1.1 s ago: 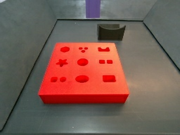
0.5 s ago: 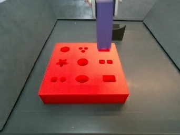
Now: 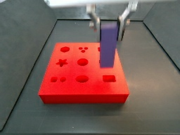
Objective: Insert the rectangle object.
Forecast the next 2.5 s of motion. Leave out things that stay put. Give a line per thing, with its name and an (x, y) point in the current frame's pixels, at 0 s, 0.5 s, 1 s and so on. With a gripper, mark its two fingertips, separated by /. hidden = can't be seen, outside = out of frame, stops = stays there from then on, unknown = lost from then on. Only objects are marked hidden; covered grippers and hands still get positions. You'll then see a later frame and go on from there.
purple rectangular block: (108, 45) (107, 56) (116, 58) (114, 64) (110, 66) (111, 71)
gripper: (116, 38)/(98, 39) (115, 49)/(98, 50) (124, 52)/(108, 53) (121, 58)/(106, 59) (116, 60)/(100, 60) (119, 66)/(104, 66)

